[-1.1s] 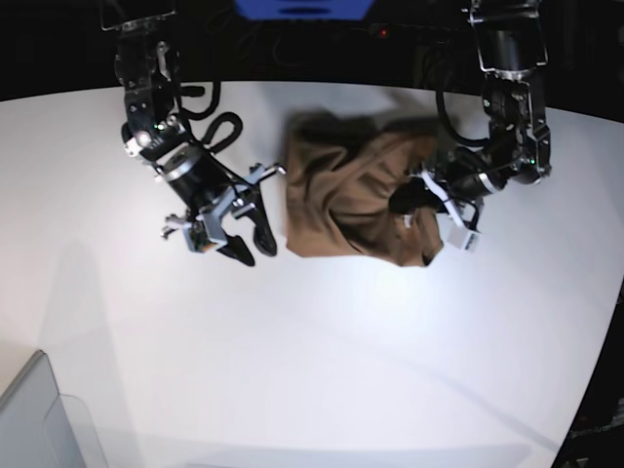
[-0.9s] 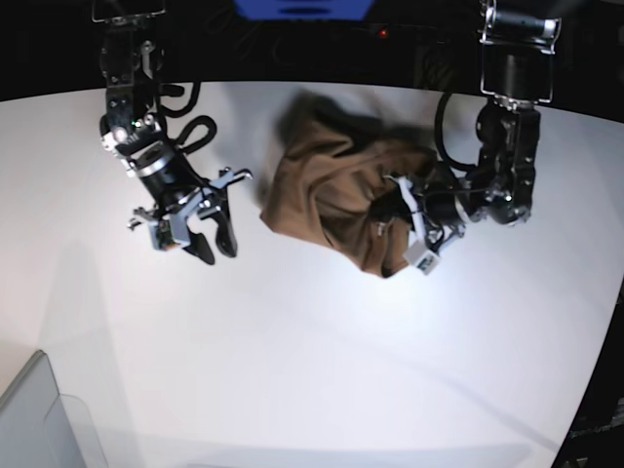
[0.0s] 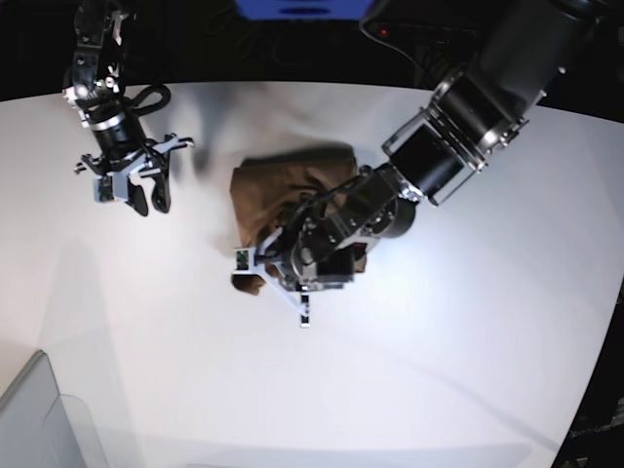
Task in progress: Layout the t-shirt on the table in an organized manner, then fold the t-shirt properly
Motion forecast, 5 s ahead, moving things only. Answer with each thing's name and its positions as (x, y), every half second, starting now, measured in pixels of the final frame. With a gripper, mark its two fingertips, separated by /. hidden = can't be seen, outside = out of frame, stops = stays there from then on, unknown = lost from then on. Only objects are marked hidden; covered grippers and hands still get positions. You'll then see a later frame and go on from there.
brown t-shirt: (296, 217) (293, 211) stops
robot's left gripper: (292, 249)/(293, 240) (277, 271)/(281, 231) (316, 347)/(309, 303) (539, 280)/(506, 258) (594, 211)/(560, 196) (575, 200)/(544, 187) (522, 115)/(522, 115) (518, 49)/(518, 49) outside (405, 29)/(405, 29) (410, 54)/(410, 54)
robot's right gripper: (167, 207)/(149, 210) (174, 209)/(156, 211) (175, 214)/(157, 217) (318, 197)/(299, 206) (328, 186)/(311, 192) (299, 210)/(280, 221) (139, 153)/(138, 153) (92, 83)/(91, 83) (130, 31)/(130, 31) (192, 26)/(192, 25) (158, 24)/(157, 24)

